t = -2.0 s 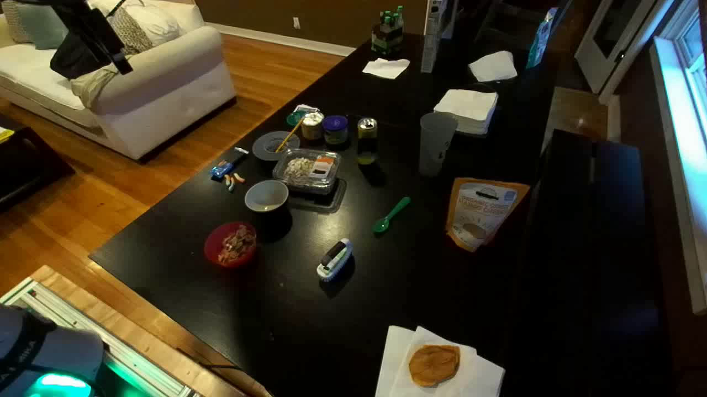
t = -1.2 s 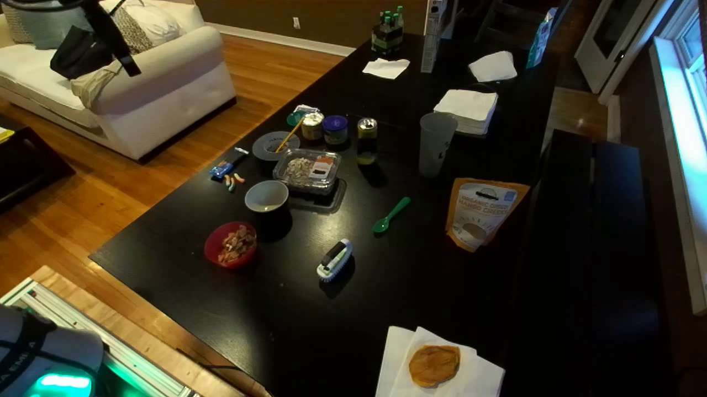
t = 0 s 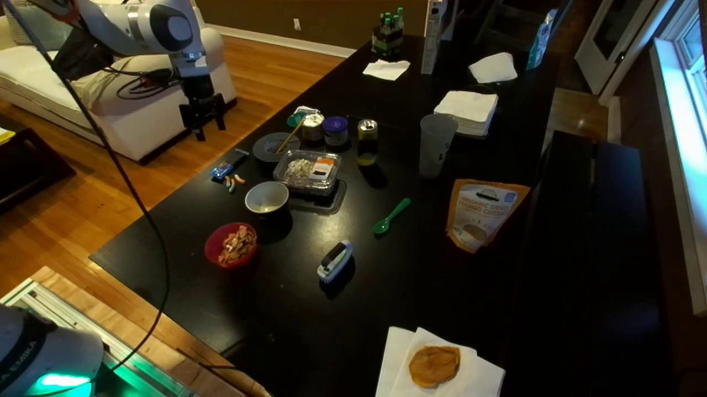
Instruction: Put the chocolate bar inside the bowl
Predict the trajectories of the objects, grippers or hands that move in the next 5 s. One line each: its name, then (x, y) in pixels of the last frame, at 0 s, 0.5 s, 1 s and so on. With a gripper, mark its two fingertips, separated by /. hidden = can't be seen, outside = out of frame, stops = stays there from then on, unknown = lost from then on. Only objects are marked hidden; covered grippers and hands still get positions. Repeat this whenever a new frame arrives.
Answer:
blue-wrapped chocolate bar: (229, 164) (229, 164) (229, 164) (229, 164) (229, 164) (229, 164) (228, 165) (227, 166) (224, 165) (221, 162) (227, 149)
gripper: (203, 139)/(222, 128) (205, 139)/(224, 130) (209, 143)/(228, 133) (219, 148)/(235, 138) (224, 151)/(240, 142) (232, 155)/(241, 150) (231, 155)/(240, 150) (234, 154)/(236, 152) (235, 154)/(236, 153) (233, 150)/(233, 150) (221, 128)/(222, 128)

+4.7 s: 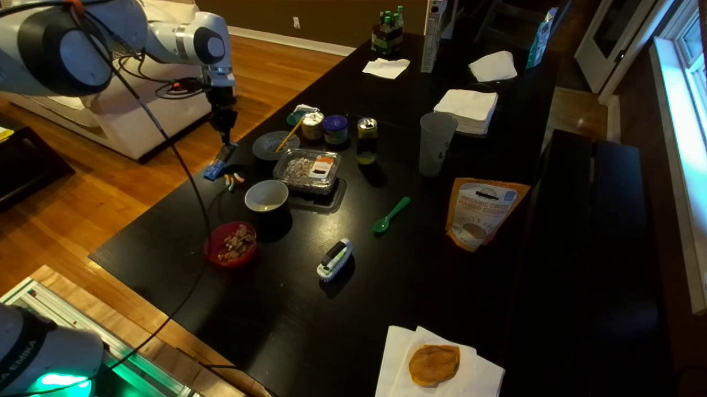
blue-wrapped chocolate bar: (220, 161) (233, 139) (234, 137) (232, 139) (235, 139) (246, 140) (250, 140) (253, 151) (254, 168) (254, 184) (257, 189)
gripper: (227, 142)/(227, 142) (222, 119)/(222, 119) (225, 116)/(225, 116) (223, 115)/(223, 115) (223, 117)/(224, 117) (234, 118)/(234, 118) (234, 116)/(235, 116) (239, 128)/(239, 128) (247, 150)/(247, 150) (240, 163)/(240, 163) (239, 174)/(239, 174)

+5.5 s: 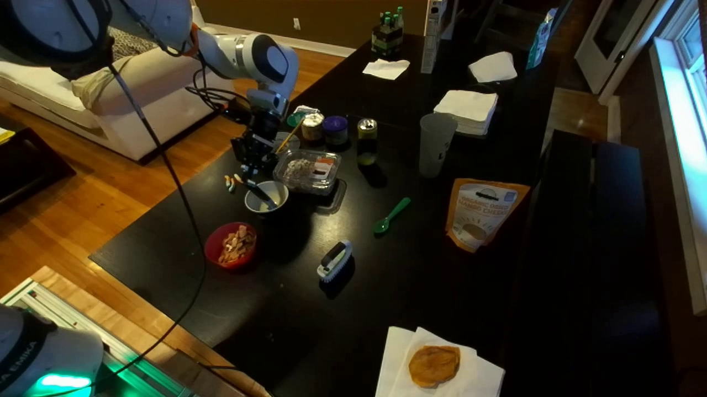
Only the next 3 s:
gripper: (246, 181)/(247, 182) (250, 180)/(250, 181) (252, 173)/(267, 176) (255, 156)/(284, 158) (250, 139)/(278, 140) (232, 124)/(256, 121) (206, 99)/(225, 95)

